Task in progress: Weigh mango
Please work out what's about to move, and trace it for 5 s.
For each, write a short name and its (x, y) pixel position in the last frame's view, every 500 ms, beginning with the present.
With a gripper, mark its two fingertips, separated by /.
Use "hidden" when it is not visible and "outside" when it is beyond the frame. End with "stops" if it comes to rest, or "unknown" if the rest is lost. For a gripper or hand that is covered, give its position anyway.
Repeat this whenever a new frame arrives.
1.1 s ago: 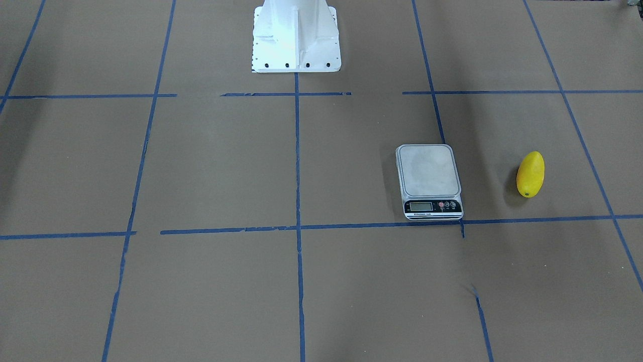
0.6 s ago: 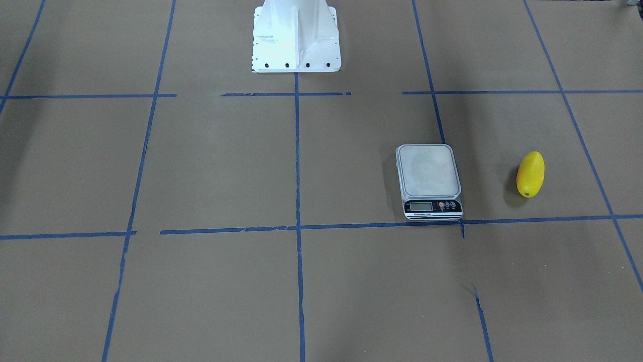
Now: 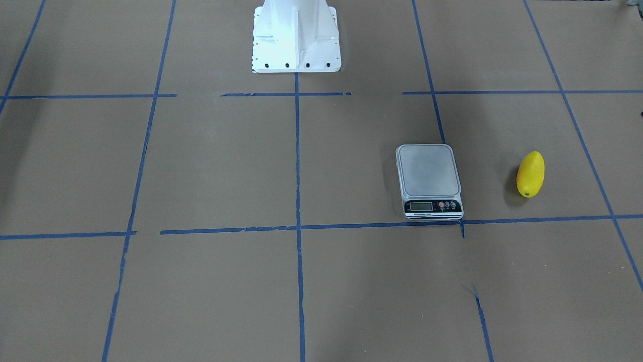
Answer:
yellow mango: (530, 174) (530, 174) (530, 174) (530, 174) (537, 168) (558, 147) (559, 131) (513, 126) (466, 133) (443, 154) (431, 166)
robot's left gripper: outside (595, 161)/(555, 158) (577, 175)/(541, 170) (551, 178)/(517, 173) (536, 180)/(513, 177) (538, 161)/(516, 156) (587, 132)/(559, 127) (552, 120)/(524, 117) (469, 137)/(444, 135) (446, 167)/(424, 166) (439, 171)/(417, 169)

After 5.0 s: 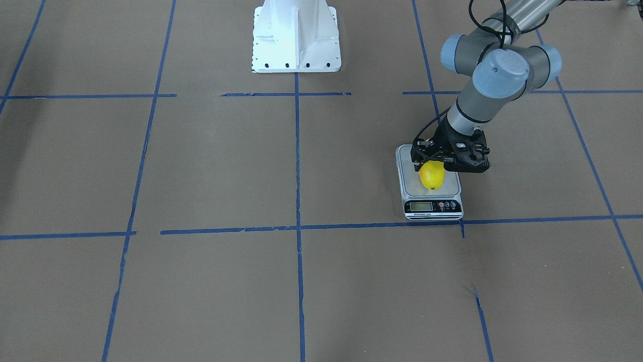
robot's left gripper: (439, 171)/(417, 169) (447, 170)/(414, 168) (465, 161)/(428, 157) (557, 144)/(512, 135) outside/(619, 139) outside outside outside stops

